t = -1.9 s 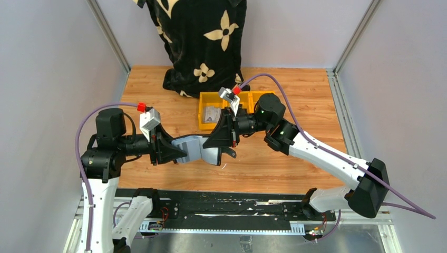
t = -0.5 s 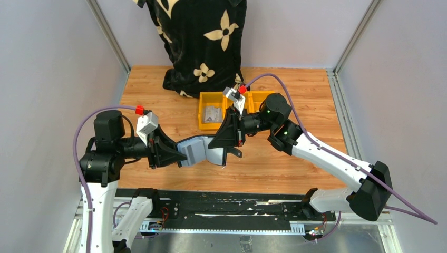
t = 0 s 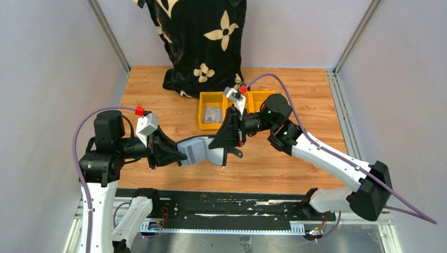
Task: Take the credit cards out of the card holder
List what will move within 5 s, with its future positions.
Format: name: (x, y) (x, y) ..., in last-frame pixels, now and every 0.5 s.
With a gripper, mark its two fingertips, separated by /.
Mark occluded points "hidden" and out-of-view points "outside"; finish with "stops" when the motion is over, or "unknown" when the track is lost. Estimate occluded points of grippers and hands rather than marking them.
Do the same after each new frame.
black card holder with clear sleeves: (202, 150) (199, 150) (198, 149) (197, 150) (195, 156) (199, 155) (201, 154) (199, 155) (192, 162) (187, 162) (179, 151)
robot's left gripper: (187, 152)/(187, 156) (187, 153)/(187, 156) (187, 153)/(187, 156) (184, 146)/(186, 154) (185, 149)/(187, 164) (186, 153)/(187, 168) (187, 156)/(187, 161) (185, 148)/(188, 161) (187, 149)/(188, 167) (188, 156)/(188, 163) (182, 148)/(183, 151)
robot's right gripper: (208, 146)/(208, 146) (202, 145)/(202, 145) (201, 144)/(201, 144) (200, 146)/(200, 146) (199, 150)/(199, 150) (204, 146)/(204, 146) (206, 147)/(206, 147) (205, 150)/(205, 150) (194, 160)/(194, 160) (187, 158)/(187, 158) (189, 155)/(189, 142)

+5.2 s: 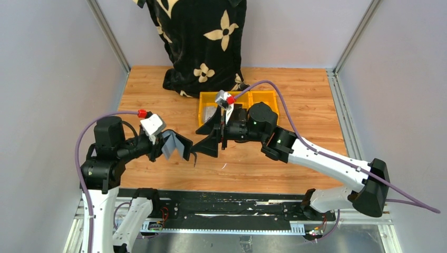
black card holder with clear sleeves: (176, 145) (172, 137) (173, 140) (179, 146) (184, 150) (184, 150) (186, 151) (191, 152) (194, 155) (194, 156) (188, 144)
white credit card: hidden hidden hidden hidden hidden (193, 152) (195, 153) (203, 154) (205, 157) (206, 159) (200, 145)
robot's left gripper: (172, 139)/(174, 142) (157, 130)/(160, 133) (165, 139)/(167, 142) (176, 147)/(178, 150) (182, 150)/(183, 153) (182, 151)/(183, 154) (179, 145)/(184, 161) (183, 155)/(185, 172) (186, 157)/(185, 173) (187, 159)/(187, 162) (183, 150)/(184, 152)
robot's right gripper: (191, 148)/(195, 133) (176, 147)/(187, 129) (174, 139)/(186, 118) (185, 151)/(184, 144) (190, 156)/(188, 144) (183, 154)/(182, 144) (185, 154)/(185, 154) (195, 153)/(195, 153) (197, 158)/(197, 158) (195, 161)/(195, 161) (203, 150)/(206, 134)

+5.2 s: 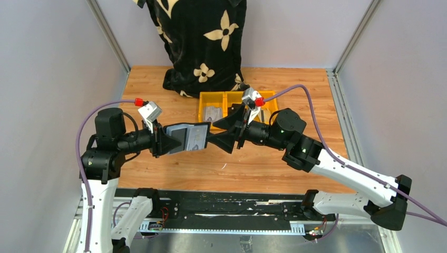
black card holder with clear sleeves: (186, 138) (189, 137) (190, 140) (189, 143) (189, 145) stops
black credit card: (178, 139) (181, 139) (182, 143) (182, 146) (182, 147) (183, 151) (182, 151) (183, 151) (184, 152) (184, 152) (189, 153)
white credit card: (198, 138) (201, 136) (202, 139) (201, 143) (201, 146) (203, 149) (202, 146) (202, 143) (203, 143) stops
robot's left gripper: (180, 140)/(181, 142) (185, 139)/(186, 141) (187, 145)/(188, 148) (187, 147)/(188, 151) (188, 150)/(187, 157) (188, 154)/(188, 156) (188, 153)/(187, 158) stops
robot's right gripper: (206, 138)/(211, 125) (188, 148)/(192, 139) (191, 152)/(192, 145) (190, 150)/(190, 147) (189, 149)/(189, 149) (193, 153)/(192, 152) (191, 152)/(191, 152) (193, 149)/(193, 149) (198, 150)/(198, 149) (192, 153)/(191, 150) (192, 151)/(192, 151)

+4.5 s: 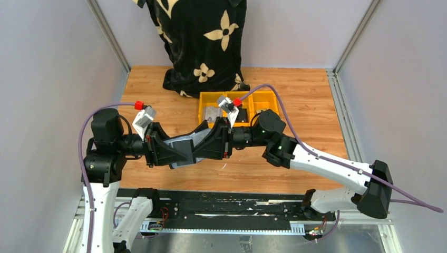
black card holder with clear sleeves: (189, 145) (190, 147) (191, 149) (190, 148) (190, 146) (191, 143) (192, 142) (192, 142) (192, 141) (190, 137) (188, 136)
black credit card: (184, 152) (188, 153) (193, 154) (194, 153) (204, 144) (227, 121) (242, 100) (237, 108) (238, 114) stops
white credit card: (203, 143) (205, 145) (207, 146) (206, 146) (204, 143) (205, 140) (207, 138) (207, 138) (206, 137) (205, 134) (204, 132)
robot's left gripper: (188, 155)/(188, 157) (188, 155)/(187, 160) (188, 156)/(187, 159) (188, 156)/(187, 159) (188, 154)/(187, 157) (188, 149)/(187, 152) (188, 148)/(188, 151) (188, 148)/(188, 150) (188, 148)/(188, 151) (185, 143)/(186, 146) (184, 142)/(185, 145)
robot's right gripper: (192, 153)/(192, 150) (191, 151)/(191, 151) (199, 152)/(199, 152) (198, 156)/(197, 151) (198, 151)/(198, 151) (239, 115)/(239, 115) (243, 100)/(243, 100) (235, 107)/(236, 107) (234, 93)/(245, 93) (218, 143)/(217, 130) (205, 163)/(201, 144)

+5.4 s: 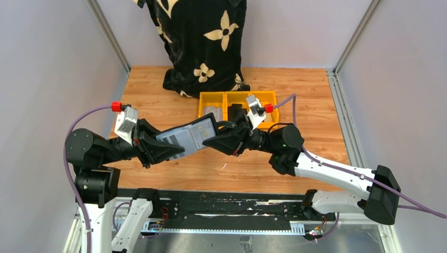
black card holder with clear sleeves: (188, 138) (189, 151) (191, 164) (190, 161) (185, 155) (184, 150) (193, 153) (206, 158) (202, 152) (197, 144) (192, 137)
white credit card: (203, 133) (198, 146) (192, 158) (191, 156) (188, 150) (187, 145) (192, 147) (198, 153) (197, 146) (194, 139) (191, 131)
robot's left gripper: (184, 144)/(184, 147) (177, 129)/(186, 154) (188, 141)/(190, 158) (189, 157)/(189, 157) (186, 148)/(186, 148) (185, 145)/(185, 145) (181, 131)/(188, 150) (189, 143)/(191, 160) (191, 153)/(191, 159) (191, 157)/(191, 157) (190, 136)/(190, 136)
robot's right gripper: (203, 141)/(202, 139) (204, 140)/(204, 140) (200, 165)/(200, 165) (194, 167)/(193, 160) (201, 162)/(201, 146) (192, 149)/(191, 143) (193, 135)/(193, 135) (204, 155)/(204, 155) (198, 156)/(198, 156) (195, 158)/(194, 152) (204, 137)/(207, 129)

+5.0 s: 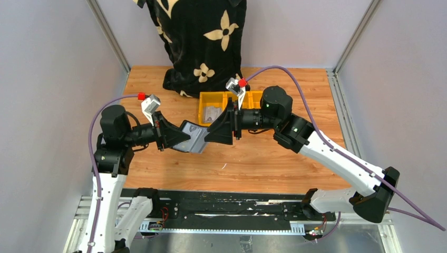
black card holder with clear sleeves: (192, 137) (192, 130) (191, 131) (190, 135) (190, 133) (189, 131) (188, 130) (187, 137) (188, 146) (192, 155) (194, 161)
white credit card: (191, 131) (189, 128) (189, 127) (188, 129) (195, 131) (202, 132) (209, 132) (213, 112) (210, 113) (213, 115) (213, 115)
robot's left gripper: (190, 136)/(190, 136) (189, 128)/(189, 128) (189, 129)/(189, 129) (191, 132)/(191, 134) (191, 136)/(191, 136) (191, 135)/(191, 136) (186, 127)/(186, 128) (183, 136)/(184, 136) (183, 145)/(183, 145) (184, 155)/(184, 155) (184, 160)/(184, 160)
robot's right gripper: (205, 137)/(207, 129) (198, 138)/(198, 133) (192, 135)/(192, 133) (190, 138)/(190, 138) (193, 142)/(193, 142) (198, 145)/(198, 145) (216, 134)/(216, 134) (217, 113)/(217, 113) (214, 113)/(214, 113) (205, 109)/(215, 108) (211, 126)/(214, 114)

